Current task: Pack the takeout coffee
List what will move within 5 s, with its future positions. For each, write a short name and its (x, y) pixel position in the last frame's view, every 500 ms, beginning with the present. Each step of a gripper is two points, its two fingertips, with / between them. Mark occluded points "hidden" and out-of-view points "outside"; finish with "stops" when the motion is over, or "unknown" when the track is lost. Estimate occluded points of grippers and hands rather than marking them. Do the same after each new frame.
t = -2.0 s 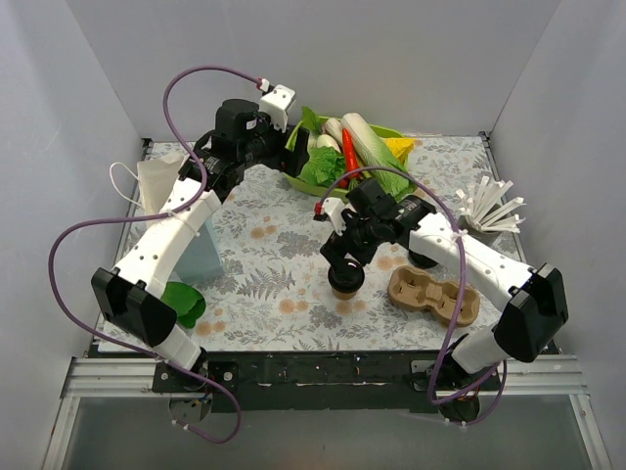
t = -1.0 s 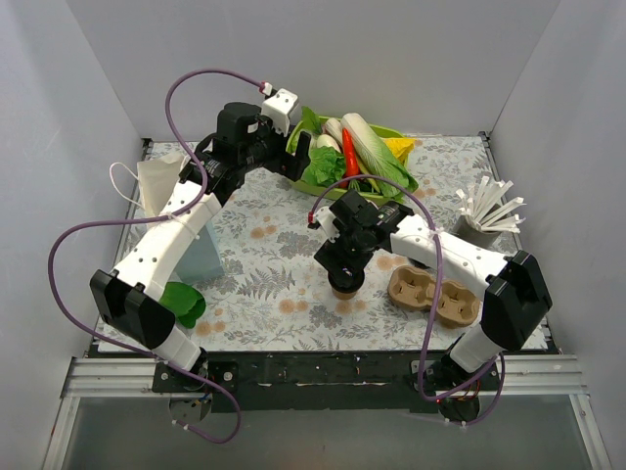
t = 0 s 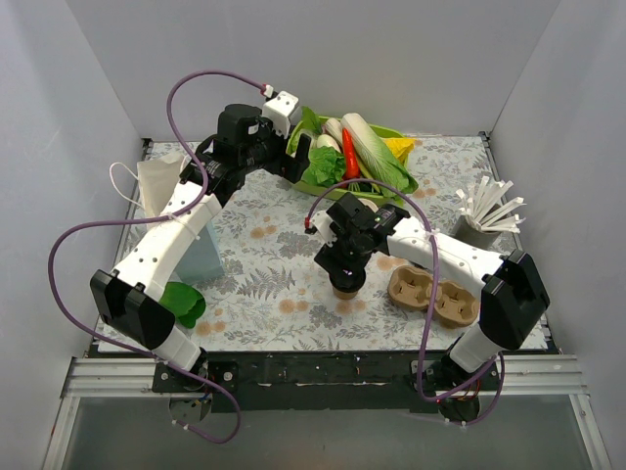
brown coffee cup with black lid: (346, 280) (357, 281) (367, 269) (359, 255) (358, 253) (359, 244) (354, 214) (355, 173) (350, 152) (347, 149) (340, 170)
light blue paper bag: (181, 220) (181, 220) (181, 220) (181, 220) (181, 220) (185, 218) (202, 208) (245, 228) (291, 252) (314, 261) (313, 259)
robot's left gripper: (277, 144)/(310, 162) (213, 78)/(256, 97) (77, 104)/(130, 103) (107, 190)/(143, 187) (132, 198)/(149, 196) (156, 201)/(158, 200) (192, 185)/(193, 185) (241, 198)/(242, 199) (280, 221)/(281, 222) (273, 211)/(287, 229) (278, 234)/(281, 239)
robot's right gripper: (339, 283)/(353, 262) (352, 286)/(364, 263) (362, 267)/(374, 245) (355, 256)/(368, 235) (354, 254)/(367, 234) (355, 245)/(368, 224) (348, 212)/(361, 188) (354, 178)/(369, 153) (354, 159)/(369, 130) (354, 159)/(369, 129) (360, 177)/(371, 143)

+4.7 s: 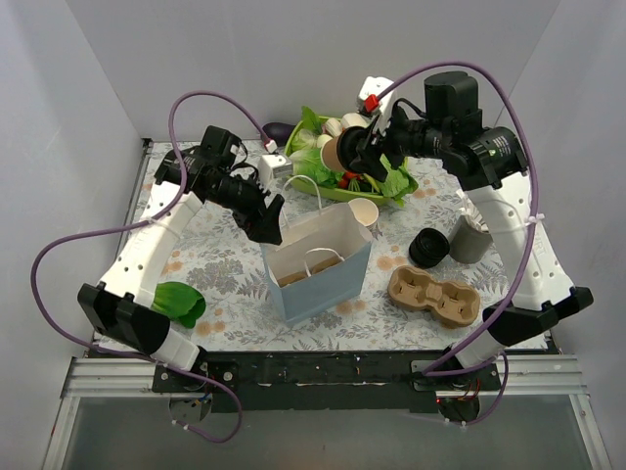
brown coffee cup with black lid: (343, 151) (339, 182) (325, 211) (316, 233) hidden hidden (327, 249) hidden hidden hidden hidden
light blue paper bag: (317, 262) (310, 257) (307, 252) (307, 251) (309, 262) (311, 268) (310, 265) (309, 262) (311, 258) (310, 255) (308, 252)
robot's left gripper: (270, 224)/(282, 241) (282, 226)/(284, 228) (283, 214)/(285, 216) (284, 214)/(286, 216) (282, 203)/(294, 221) (267, 186)/(285, 210) (258, 182)/(284, 204) (264, 193)/(289, 211) (272, 204)/(295, 221) (273, 211)/(295, 227) (273, 213)/(294, 229)
robot's right gripper: (351, 162)/(365, 132) (361, 193)/(370, 157) (340, 222)/(339, 188) (320, 236)/(313, 204) (341, 265)/(329, 235) (348, 265)/(333, 237) (342, 263)/(325, 239) (344, 271)/(328, 246) (339, 266)/(327, 238) (335, 257)/(323, 229) (330, 252)/(317, 226)

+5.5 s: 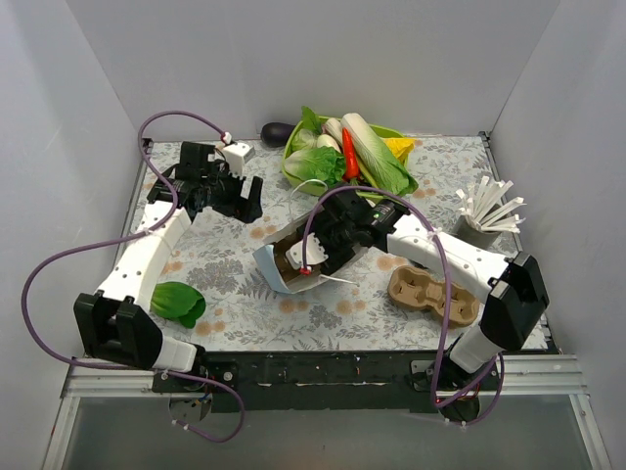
light blue paper bag: (307, 250) (306, 247) (305, 244) (307, 243) (312, 251) (317, 259) (316, 259) (317, 260) (321, 262) stops
robot's left gripper: (236, 202)/(263, 213) (250, 210)/(273, 220) (252, 212)/(275, 222) (252, 213)/(274, 223) (254, 217)/(275, 226) (255, 218)/(276, 228) (256, 221)/(277, 231) (255, 219)/(276, 229) (251, 216)/(273, 228) stops
robot's right gripper: (328, 254)/(313, 229) (325, 249)/(310, 225) (325, 248)/(309, 225) (324, 247)/(308, 225) (337, 259)/(318, 239) (342, 265)/(323, 245) (343, 266)/(326, 245) (344, 266)/(327, 244) (347, 273)/(330, 245) (344, 270)/(328, 239) (340, 259)/(327, 226)

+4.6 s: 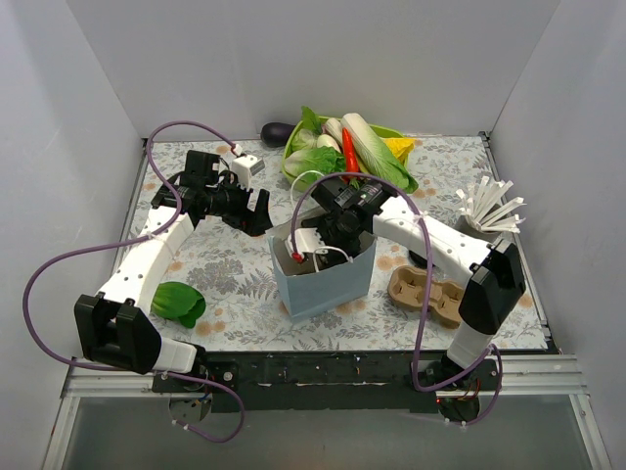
robot's left gripper: (251, 216)/(273, 228) (251, 212)/(273, 225) (249, 206)/(271, 219) (246, 196)/(268, 206) (245, 183)/(265, 189) (244, 176)/(265, 180) stops
robot's right gripper: (343, 269)/(329, 238) (340, 258)/(327, 224) (335, 240)/(326, 204) (338, 222)/(334, 182) (351, 193)/(361, 153) (456, 158)/(494, 139) (476, 184)/(496, 178) (487, 181)/(501, 177) (482, 170)/(494, 167) (481, 173)/(489, 171) (480, 175)/(488, 173)

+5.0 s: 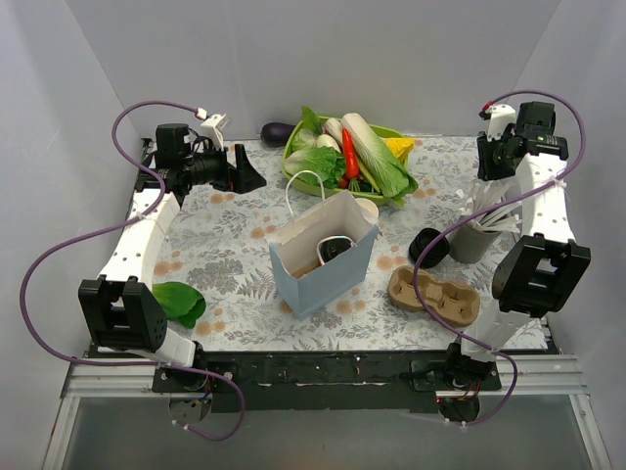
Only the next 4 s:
white wrapped straw: (476, 212) (477, 212) (491, 186) (468, 153) (432, 120) (375, 154) hidden hidden hidden
robot's left gripper: (244, 176)/(265, 181) (244, 178)/(265, 183) (245, 178)/(266, 183) (246, 173)/(267, 177) (240, 172)/(262, 177) (234, 174)/(258, 179) (233, 181)/(257, 187) (229, 184)/(256, 189) (222, 174)/(252, 175)
robot's right gripper: (480, 176)/(488, 174) (483, 178)/(483, 178) (500, 144)/(500, 144) (492, 108)/(492, 108) (461, 69)/(461, 69) (384, 93)/(384, 93) (321, 165)/(322, 163) (330, 154)/(340, 135) (396, 124)/(428, 120)

